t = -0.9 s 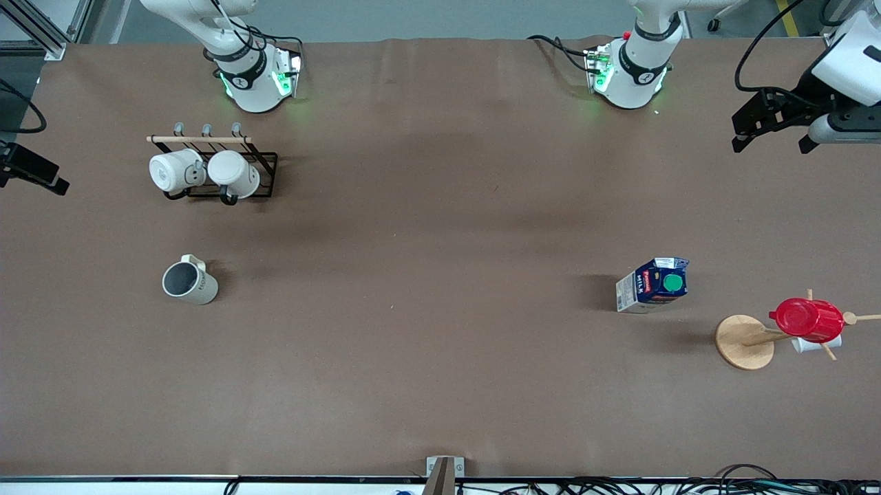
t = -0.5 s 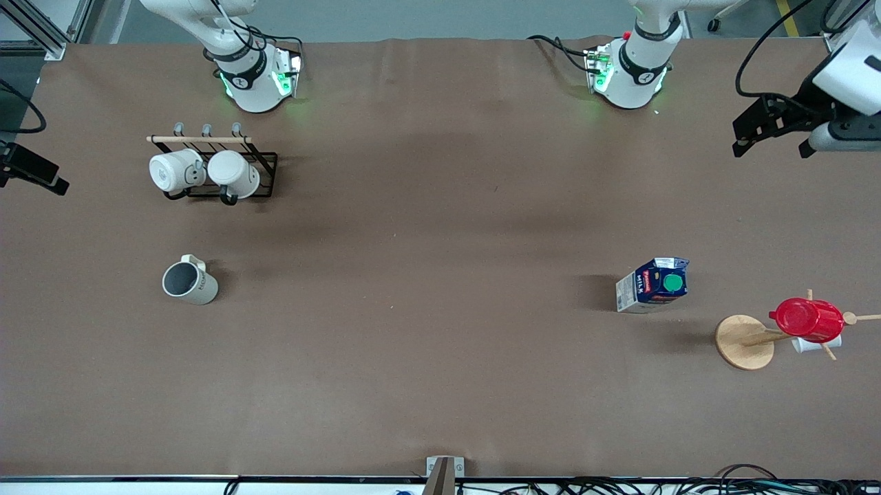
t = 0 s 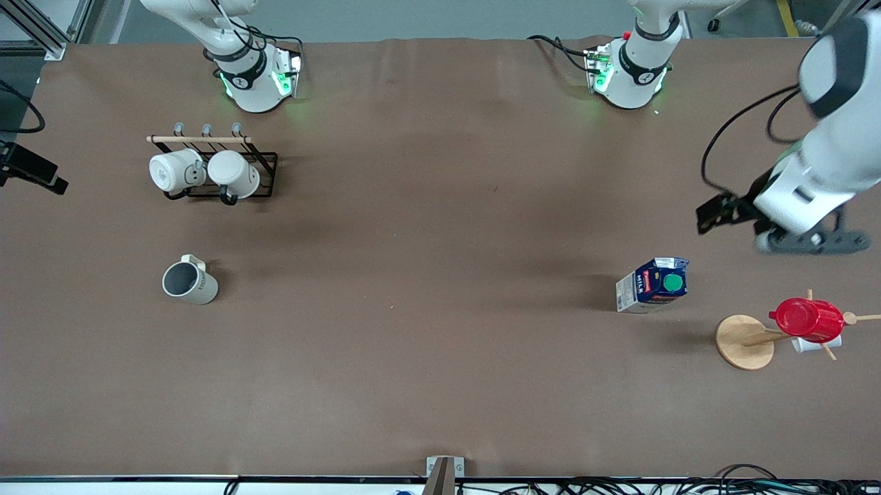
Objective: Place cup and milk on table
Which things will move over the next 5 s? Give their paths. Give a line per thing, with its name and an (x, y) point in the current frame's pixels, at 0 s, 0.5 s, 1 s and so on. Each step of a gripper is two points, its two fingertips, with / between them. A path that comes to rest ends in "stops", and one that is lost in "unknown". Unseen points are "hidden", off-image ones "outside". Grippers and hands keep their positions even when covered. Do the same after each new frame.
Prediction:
grey mug: (190, 281) (190, 281) (190, 281) (190, 281) (191, 281) (196, 280) (223, 276) (287, 268) (356, 261) (382, 260) (407, 259)
blue and white milk carton: (651, 285) (651, 285) (651, 285) (622, 280) (586, 275) (557, 271) (562, 274) (562, 274) (551, 272) (529, 268) (507, 264)
robot's left gripper: (702, 231)/(754, 230) (664, 276)/(708, 274) (654, 277)/(696, 276) (657, 280)/(676, 279) (601, 266)/(619, 264) (562, 259)/(580, 255) (567, 262)/(585, 258) (568, 262)/(586, 259) (565, 262)/(582, 257) (543, 261)/(560, 256) (512, 257)/(528, 251)
robot's right gripper: (8, 181)/(64, 189) (23, 201)/(77, 206) (95, 254)/(139, 257) (131, 281)/(169, 279) (150, 285)/(184, 280) (170, 285)/(176, 284) (177, 282)/(179, 281) (270, 270)/(271, 270) (356, 258)/(357, 258) (394, 256)/(396, 256) (397, 258)/(402, 258)

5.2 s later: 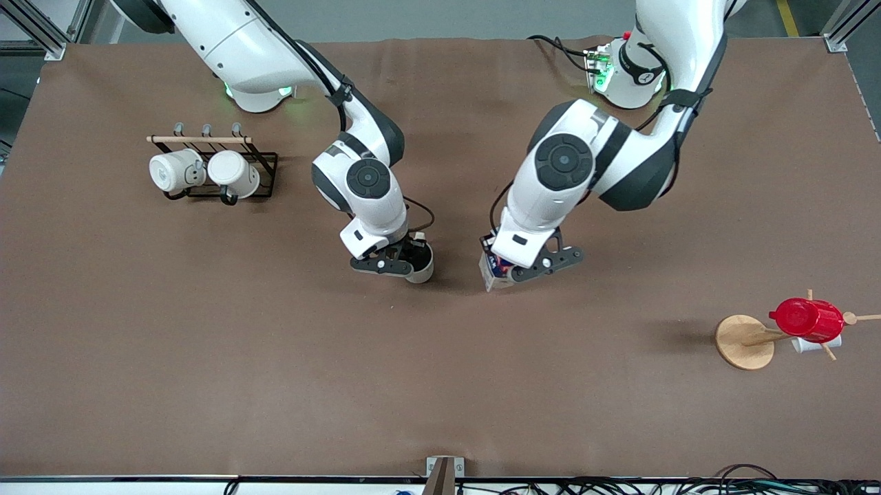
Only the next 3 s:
blue and white milk carton: (500, 263) (474, 252) (458, 247) stops
robot's left gripper: (500, 251)/(517, 246) (470, 240)/(486, 235) (451, 241)/(467, 236) (448, 255)/(488, 244) (607, 243)/(660, 232) (718, 196)/(779, 195) (721, 146)/(783, 143)
robot's right gripper: (393, 257)/(407, 259) (342, 257)/(383, 264) (198, 254)/(246, 261) (60, 222)/(111, 235) (9, 193)/(63, 199) (14, 188)/(69, 194) (3, 172)/(62, 178)

